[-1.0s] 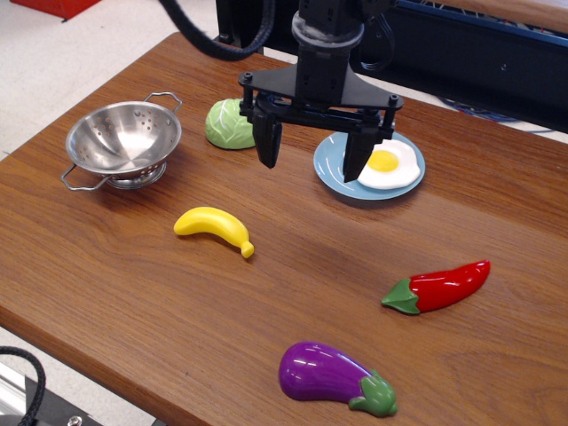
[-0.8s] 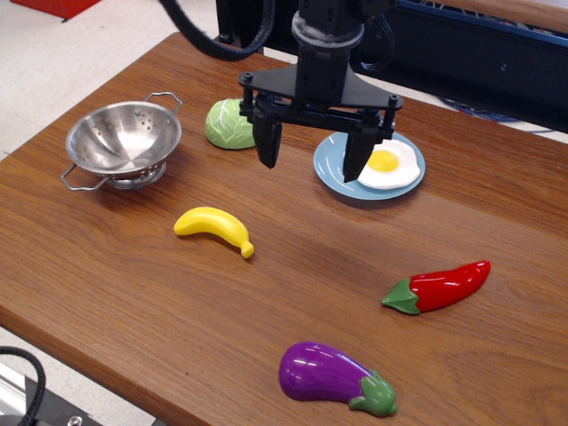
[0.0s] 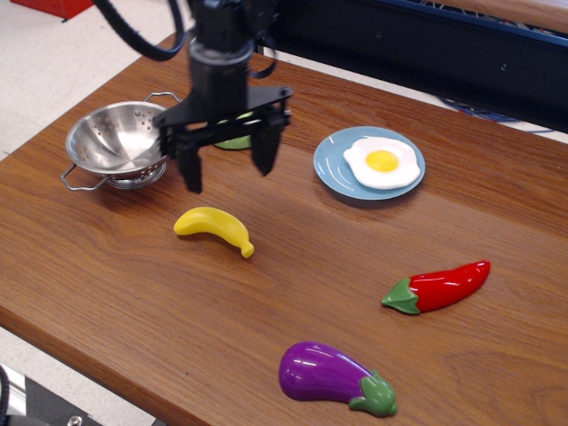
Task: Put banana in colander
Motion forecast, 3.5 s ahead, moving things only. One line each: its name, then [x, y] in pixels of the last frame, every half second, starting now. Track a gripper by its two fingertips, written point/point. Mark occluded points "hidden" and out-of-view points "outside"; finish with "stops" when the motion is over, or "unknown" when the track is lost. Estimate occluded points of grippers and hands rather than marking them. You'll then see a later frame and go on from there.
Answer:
yellow toy banana: [216, 227] [216, 227] [216, 228] [221, 210] [167, 148] [123, 124] [124, 147] [124, 148]
black robot gripper: [195, 192]/[264, 175] [185, 244]/[242, 214] [205, 253]/[243, 226] [217, 229]/[246, 212] [167, 167]/[191, 151] [122, 141]/[149, 122] [121, 150]/[169, 118] [130, 139]/[179, 107]

